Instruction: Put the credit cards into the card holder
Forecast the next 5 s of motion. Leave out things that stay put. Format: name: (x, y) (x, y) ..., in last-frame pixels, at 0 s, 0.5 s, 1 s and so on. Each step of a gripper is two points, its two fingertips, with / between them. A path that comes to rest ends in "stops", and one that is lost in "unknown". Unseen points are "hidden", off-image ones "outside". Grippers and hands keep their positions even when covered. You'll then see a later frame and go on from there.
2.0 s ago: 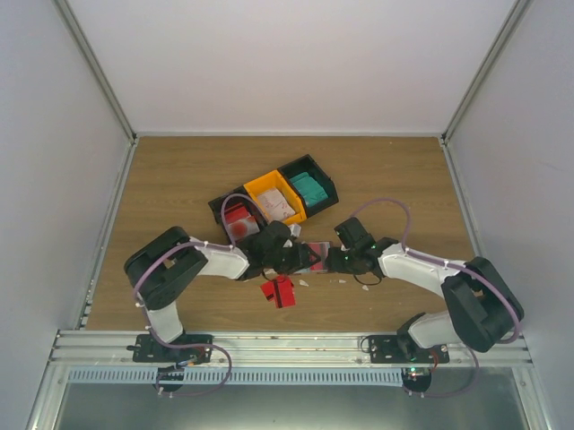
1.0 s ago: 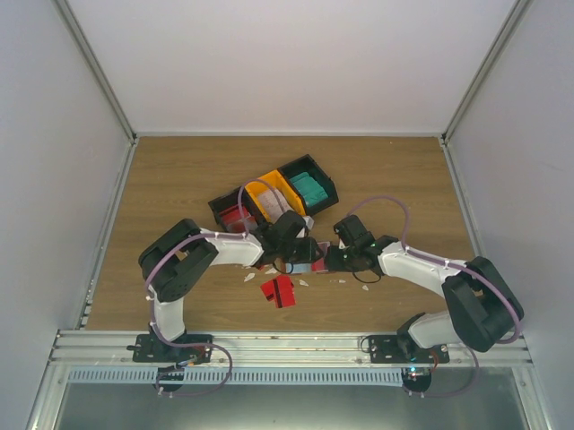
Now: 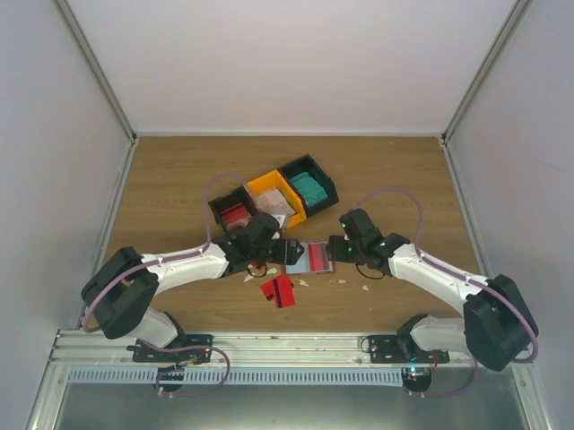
brown leather card holder: (310, 257) (307, 257) (308, 256) (308, 254) (309, 253) (313, 253) (313, 252) (313, 252) (311, 250) (309, 247) (309, 245)
robot's left gripper: (283, 247)/(303, 250) (275, 263)/(289, 263) (280, 260)/(290, 260) (283, 257)/(291, 258) (291, 258)/(297, 258) (296, 258)/(302, 258) (285, 256)/(296, 257) (293, 258)/(303, 259) (292, 258)/(306, 258) (290, 257)/(299, 257) (291, 253)/(296, 253)
robot's right gripper: (327, 248)/(346, 249) (326, 260)/(343, 263) (322, 256)/(335, 261) (321, 254)/(333, 258) (316, 246)/(326, 250) (307, 251)/(318, 255) (306, 249)/(317, 252) (324, 240)/(336, 244) (315, 252)/(327, 255) (310, 253)/(321, 255) (309, 251)/(320, 255)

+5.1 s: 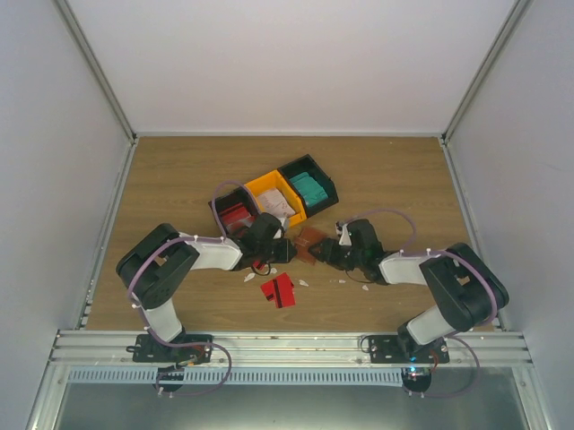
brown leather card holder: (309, 245) (308, 241) hidden hidden (338, 260) (337, 259) (331, 257) (320, 254) (316, 255) stops
robot's left gripper: (291, 253)/(295, 252) (291, 252)/(294, 252) (277, 242)/(289, 242) (256, 221)/(272, 222) (242, 221)/(261, 221) (250, 234)/(275, 239) (279, 250)/(299, 256) (298, 247)/(312, 251) (304, 252)/(313, 254) (305, 253)/(311, 254) (305, 252)/(308, 253)
robot's right gripper: (309, 250)/(320, 255) (305, 252)/(310, 254) (322, 235)/(325, 236) (364, 263)/(367, 263) (313, 262)/(333, 258) (346, 252)/(361, 256) (346, 261)/(359, 264) (331, 252)/(343, 254) (329, 256)/(338, 256) (322, 255)/(335, 256) (319, 254)/(331, 254)

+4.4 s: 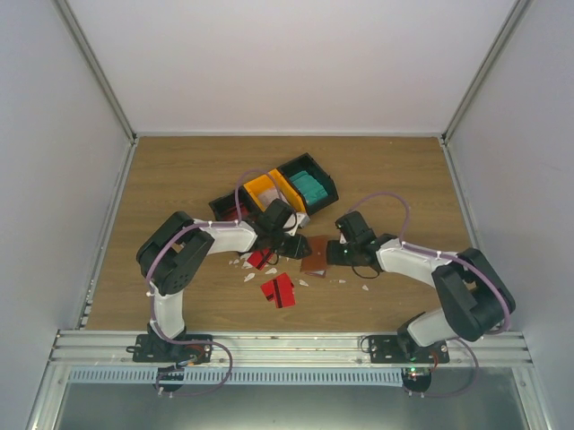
brown leather card holder: (315, 255) (315, 256) (315, 257) (317, 257) (317, 257) (319, 256) (322, 259) (324, 262) stops
robot's left gripper: (305, 253)/(311, 254) (305, 252)/(309, 253) (307, 252)/(310, 253) (309, 251)/(315, 253) (310, 252)/(311, 252) (310, 251)/(311, 252) (308, 258)/(316, 261) (311, 264)/(320, 269) stops
robot's right gripper: (323, 255)/(336, 256) (319, 254)/(331, 254) (325, 262)/(338, 261) (325, 268)/(338, 266) (327, 267)/(336, 266) (347, 259)/(361, 262) (340, 248)/(358, 253) (333, 262)/(350, 264) (348, 263)/(354, 264) stops

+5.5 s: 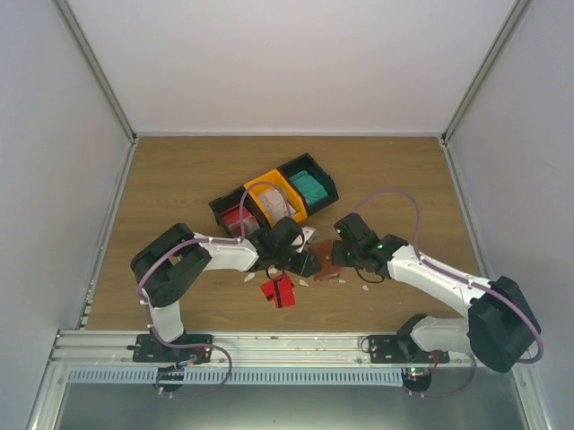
robot's right gripper: (340, 253)/(340, 253) (329, 255)/(329, 255) (329, 257)/(329, 256) (328, 255)/(329, 255) (324, 255)/(326, 255) (324, 255)/(327, 255) (326, 254)/(326, 254) (324, 254)/(324, 254) stops

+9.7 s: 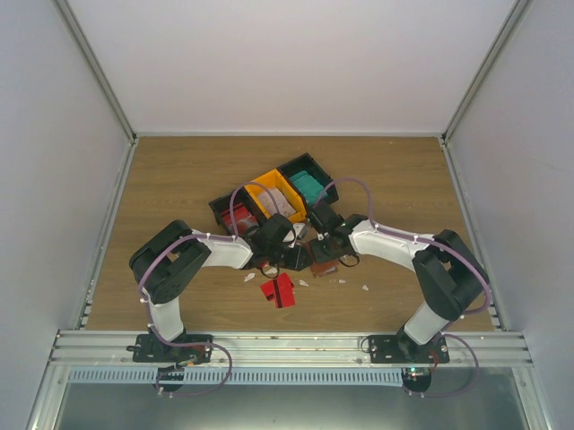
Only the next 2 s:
robot's left gripper: (305, 261)/(311, 262) (305, 261)/(311, 262) (292, 260)/(301, 261) (265, 231)/(290, 236) (193, 198)/(227, 204)
robot's right gripper: (321, 254)/(321, 254) (320, 254)/(320, 254) (309, 251)/(321, 249) (335, 223)/(363, 224) (380, 201)/(420, 209)

